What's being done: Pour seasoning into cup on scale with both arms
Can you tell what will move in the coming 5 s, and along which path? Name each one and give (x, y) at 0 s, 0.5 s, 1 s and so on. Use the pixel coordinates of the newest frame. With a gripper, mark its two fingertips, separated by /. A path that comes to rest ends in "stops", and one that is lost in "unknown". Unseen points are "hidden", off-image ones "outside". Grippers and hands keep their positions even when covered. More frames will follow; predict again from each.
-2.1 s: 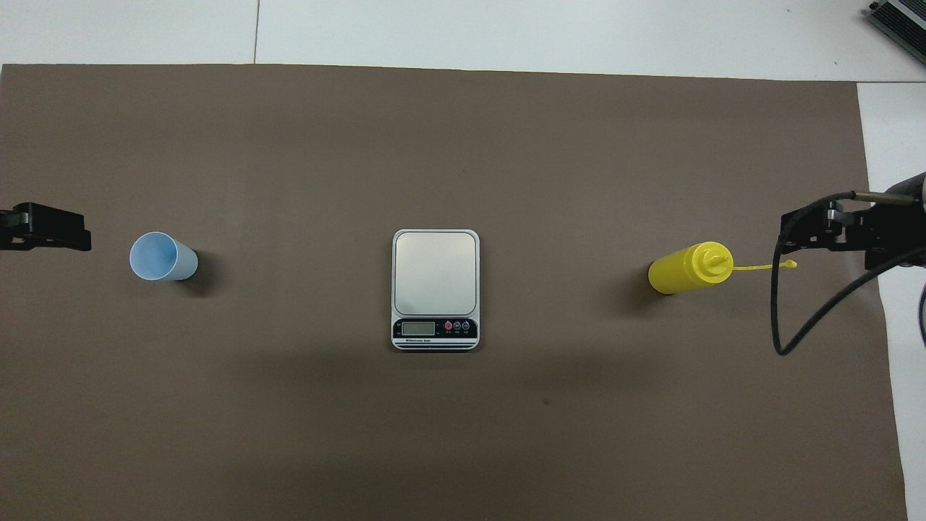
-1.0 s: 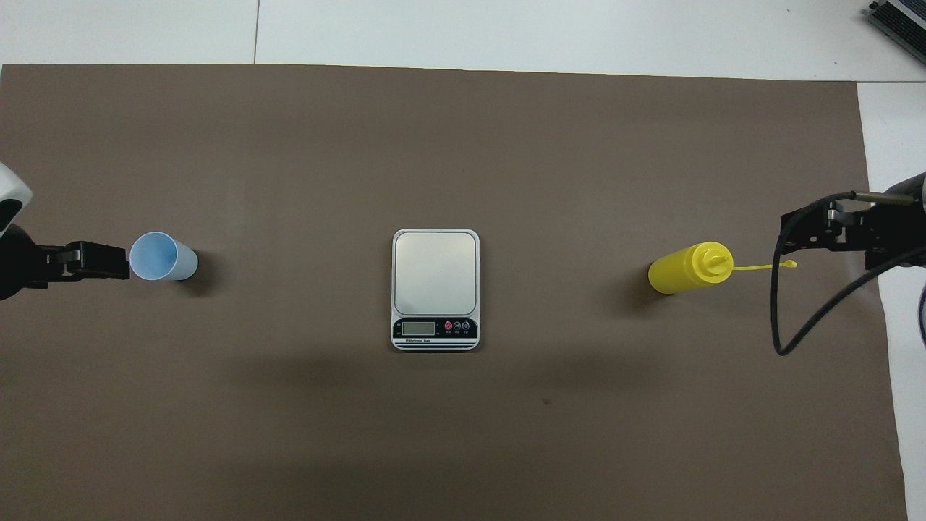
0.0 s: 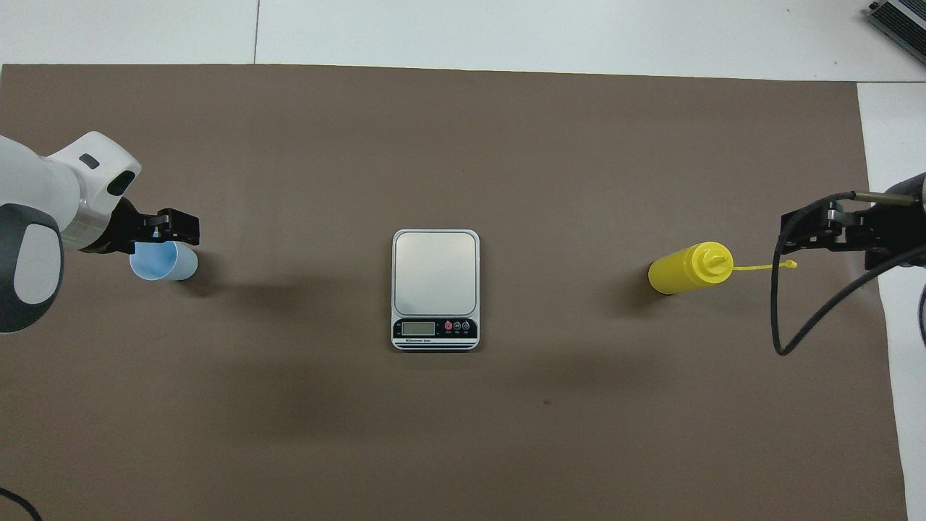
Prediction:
blue plastic cup: (164, 258) (164, 258) (164, 258) (165, 268) (165, 263) (219, 255) (323, 271) hidden hidden hidden hidden
robot's left gripper: (191, 235)/(130, 244) (206, 238)/(150, 246) (219, 258)/(166, 264) (201, 261)/(182, 264) (184, 259)/(181, 259) (240, 245)/(237, 245) (340, 254)/(338, 255) (415, 270)/(413, 271) (441, 257)/(439, 259) (438, 248)/(436, 249) (440, 243)/(438, 245)
robot's right gripper: (869, 259)/(786, 244) (869, 259)/(786, 244) (869, 259)/(786, 244) (869, 259)/(786, 244) (869, 259)/(786, 244) (869, 259)/(786, 244) (869, 259)/(786, 244) (871, 259)/(788, 244) (880, 262)/(795, 247) (878, 268)/(794, 253) (871, 280)/(788, 265)

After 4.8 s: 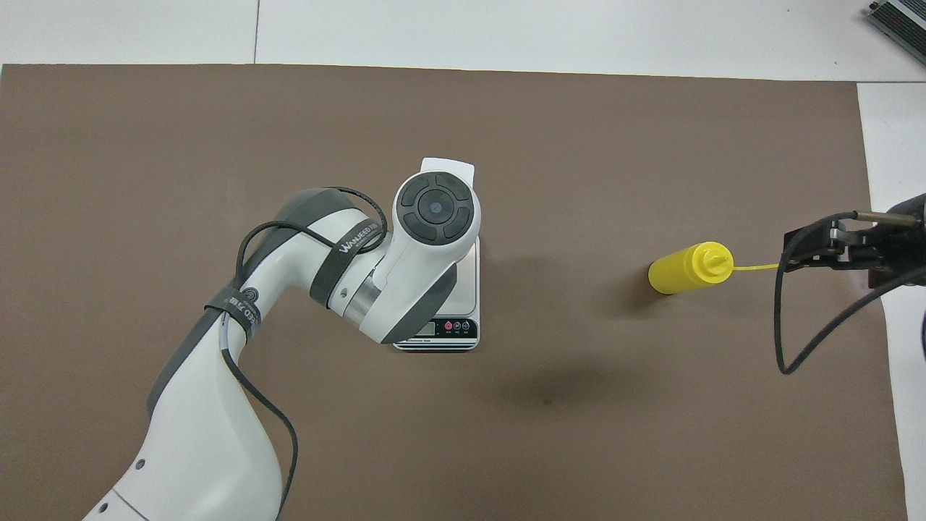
robot's left gripper: (439, 244)/(438, 245) (440, 242)/(434, 247) (441, 238)/(425, 250) (444, 225)/(427, 237) (374, 211)/(355, 223) (256, 207)/(232, 214) (160, 203)/(135, 205) (154, 227)/(126, 229) (157, 264)/(126, 266) (113, 263)/(57, 270) (88, 249)/(10, 257)
robot's right gripper: (872, 277)/(789, 262) (875, 286)/(792, 274) (874, 289)/(793, 279) (853, 288)/(779, 284) (834, 292)/(772, 307) (837, 287)/(788, 316) (809, 284)/(770, 318) (772, 281)/(741, 317) (738, 272)/(710, 307) (705, 261)/(675, 292) (701, 253)/(666, 280)

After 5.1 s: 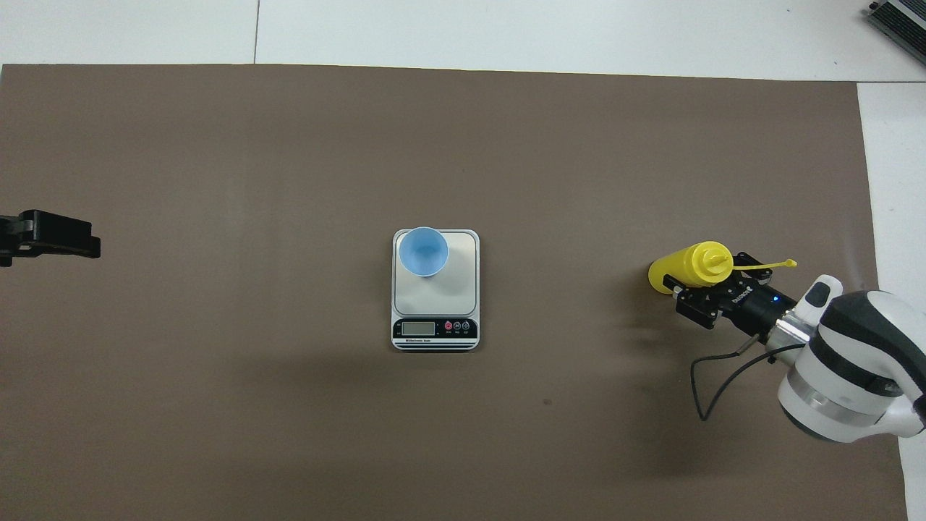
yellow squeeze bottle: (690, 268) (692, 261) (684, 241) (664, 220) (662, 208) (641, 200) (601, 206) (562, 216) (543, 228) (535, 225) (524, 223)
robot's left gripper: (89, 246)/(5, 254) (93, 221)/(8, 229) (126, 214)/(44, 217) (134, 210)/(54, 214) (130, 212)/(50, 217) (126, 223)/(45, 226) (127, 231)/(46, 235) stops
robot's right gripper: (701, 251)/(665, 277) (693, 246)/(665, 265) (684, 225)/(659, 242) (662, 209)/(637, 224) (661, 197)/(636, 214) (639, 191)/(614, 212) (611, 197)/(590, 222) (577, 207)/(559, 234) (549, 210)/(539, 239) (538, 204)/(532, 231) (531, 199)/(530, 224)

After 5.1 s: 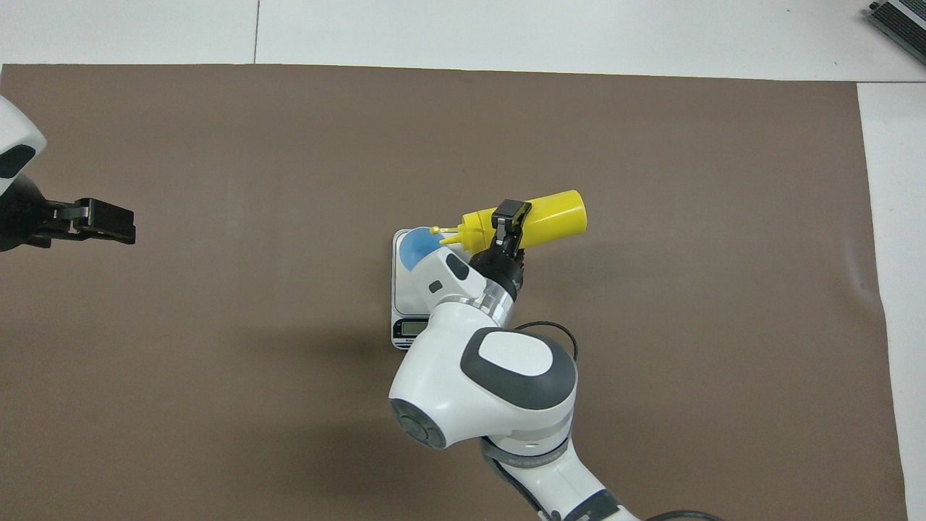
yellow squeeze bottle: (522, 223) (504, 217) (505, 214) (506, 216) (503, 221) (537, 227) (563, 232) (592, 229) (643, 237) (672, 257) (680, 267)
robot's left gripper: (125, 232)/(44, 236) (148, 235)/(68, 235) (155, 236)/(75, 235) (155, 236)/(75, 235) (154, 236)/(74, 235) (154, 235)/(74, 235) (154, 235)/(73, 235) (152, 235)/(72, 234) (150, 220)/(69, 220) (145, 211)/(64, 211) (133, 209)/(51, 211)
robot's right gripper: (525, 201)/(525, 225) (504, 192)/(510, 213) (505, 192)/(511, 213) (507, 195)/(512, 215) (503, 198)/(506, 219) (543, 197)/(533, 222) (577, 228)/(557, 253) (606, 222)/(584, 244) (642, 224)/(624, 246) (666, 244)/(651, 266) (672, 258)/(658, 280)

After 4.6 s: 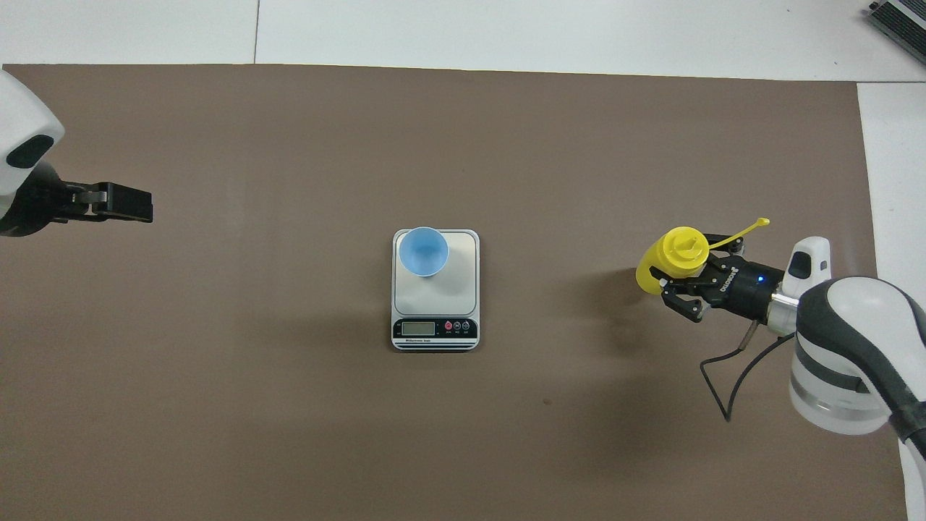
yellow squeeze bottle: (673, 260) (681, 269) (685, 274) (688, 279) stops
robot's right gripper: (663, 248)/(649, 269) (674, 258)/(661, 280) (685, 253)/(662, 290) (700, 256)/(673, 299) (741, 274)/(717, 320) (788, 256)/(764, 306) (831, 251)/(796, 297) (830, 267)/(784, 297) (825, 262)/(757, 271) (854, 236)/(779, 225) (868, 244)/(788, 230)

